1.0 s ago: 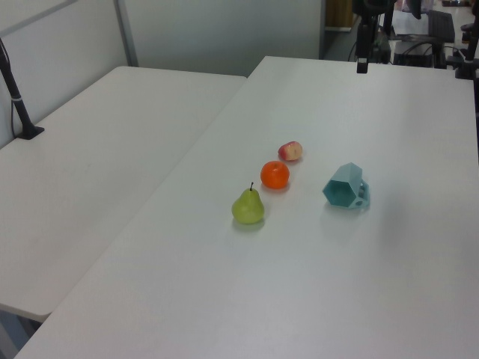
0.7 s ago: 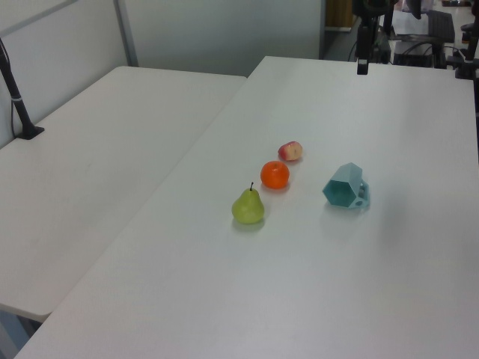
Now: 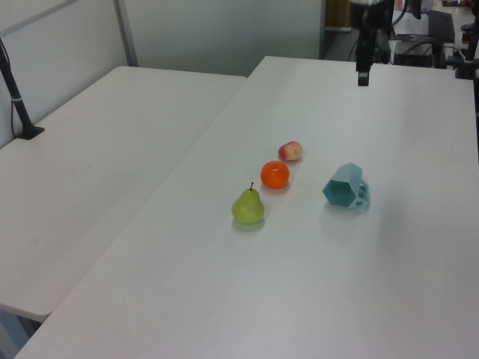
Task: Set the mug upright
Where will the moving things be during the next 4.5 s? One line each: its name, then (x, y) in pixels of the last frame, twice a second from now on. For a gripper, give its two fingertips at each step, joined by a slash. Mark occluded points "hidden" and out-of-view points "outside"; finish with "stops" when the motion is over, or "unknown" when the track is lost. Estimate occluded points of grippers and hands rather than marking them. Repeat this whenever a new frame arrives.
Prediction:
teal hexagonal mug: (347, 187) (347, 187) (347, 187) (347, 187) (351, 171) (351, 156) (338, 169) (327, 189) (331, 194) (331, 194)
black robot gripper: (363, 85)/(364, 81) (348, 147)/(343, 144) (337, 198)/(340, 188) (342, 198)/(344, 187) (349, 181)/(350, 171) (348, 161)/(350, 154) (334, 166)/(335, 160) (322, 183)/(324, 176) (326, 178)/(328, 171) (327, 163)/(329, 156)

